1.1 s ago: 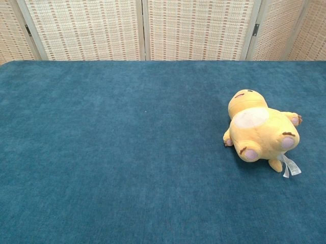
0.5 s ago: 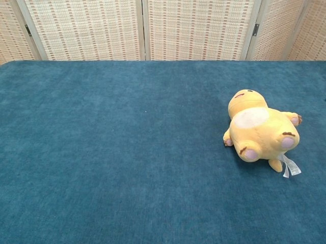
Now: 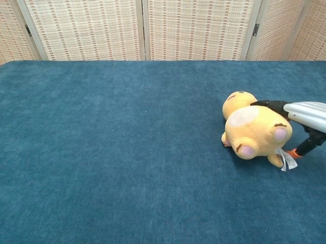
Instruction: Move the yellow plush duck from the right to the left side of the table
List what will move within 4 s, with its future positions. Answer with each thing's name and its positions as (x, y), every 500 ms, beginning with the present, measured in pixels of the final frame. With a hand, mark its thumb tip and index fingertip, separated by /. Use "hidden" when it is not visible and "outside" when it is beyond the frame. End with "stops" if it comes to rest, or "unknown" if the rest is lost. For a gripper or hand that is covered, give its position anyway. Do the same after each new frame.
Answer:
yellow plush duck: (255, 127) (224, 103) (111, 155) (117, 164) (118, 165) (120, 165) (126, 163) (95, 143) (34, 130)
right robot hand: (278, 152)/(251, 105) (247, 123)/(225, 77) (137, 163)/(112, 125) (185, 167)/(151, 112) (252, 159)/(211, 90) outside outside outside outside
left robot hand: outside outside outside outside outside (45, 184)/(84, 123) (105, 171)/(136, 142) (87, 141)/(112, 118) (27, 123)/(43, 100)

